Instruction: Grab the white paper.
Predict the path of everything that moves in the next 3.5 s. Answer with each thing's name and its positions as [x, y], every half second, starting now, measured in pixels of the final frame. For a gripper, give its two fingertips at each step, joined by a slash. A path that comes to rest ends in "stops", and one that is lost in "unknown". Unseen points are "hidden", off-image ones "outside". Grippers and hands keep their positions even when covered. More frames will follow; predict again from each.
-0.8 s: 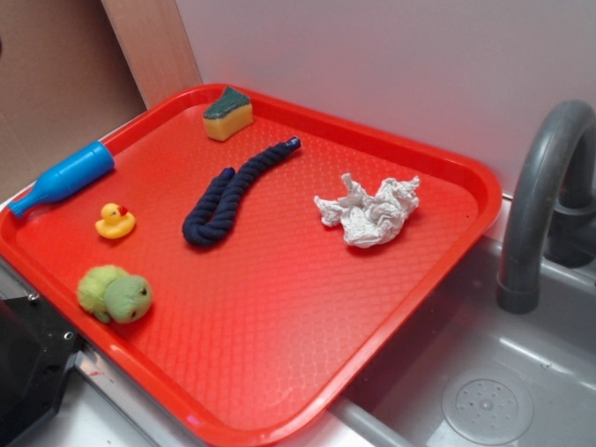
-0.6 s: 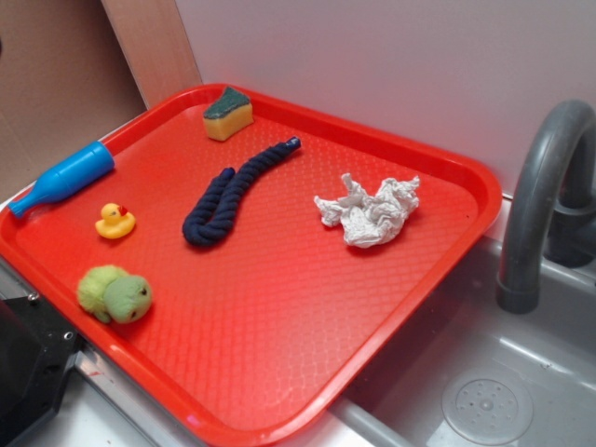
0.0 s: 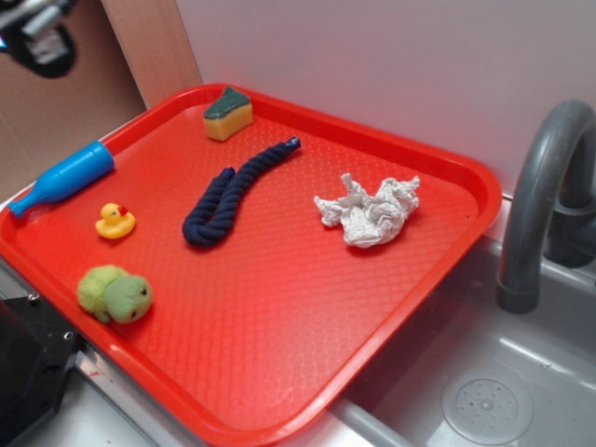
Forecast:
crumpled white paper: [370, 211] [370, 211] [370, 211] [372, 213] [383, 213] [313, 156] [239, 87] [173, 16]
black robot gripper: [48, 71]/[0, 19] [191, 109]/[103, 52] [306, 188]/[221, 127] [370, 236]/[290, 181] [386, 248]/[328, 213] [316, 181]/[261, 154] [239, 99]/[189, 80] [170, 15]/[125, 3]

